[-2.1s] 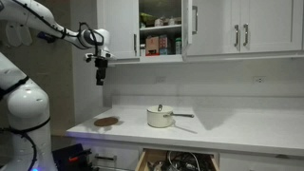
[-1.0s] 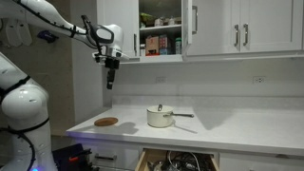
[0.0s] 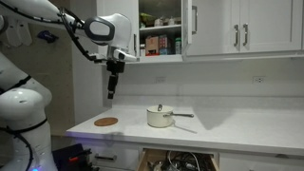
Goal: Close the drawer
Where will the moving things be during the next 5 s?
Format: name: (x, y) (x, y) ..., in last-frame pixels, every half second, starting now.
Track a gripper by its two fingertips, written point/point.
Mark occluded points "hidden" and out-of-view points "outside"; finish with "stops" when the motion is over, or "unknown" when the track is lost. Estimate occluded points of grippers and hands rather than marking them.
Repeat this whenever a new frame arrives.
gripper: (112, 98)/(113, 93) (111, 106)/(114, 98) (112, 115)/(117, 104) (112, 132)/(120, 117) (108, 159)/(122, 135) outside/(121, 153) outside/(126, 169) outside outside outside outside

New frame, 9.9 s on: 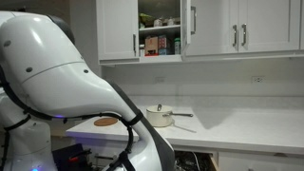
gripper: outside outside outside (153, 167)/(153, 166) (154, 164)/(154, 164) (156, 161)/(156, 161) outside outside outside (173, 166)/(173, 166) outside

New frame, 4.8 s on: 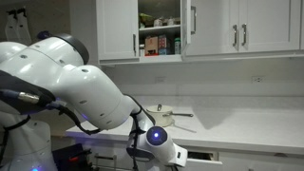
gripper: (173, 167)/(173, 167) outside outside outside outside outside outside outside outside (165, 159)/(165, 159) (165, 161)/(162, 154)

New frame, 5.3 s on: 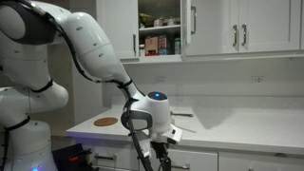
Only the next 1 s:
gripper: outside/(159, 158) outside/(151, 163) outside/(146, 159)

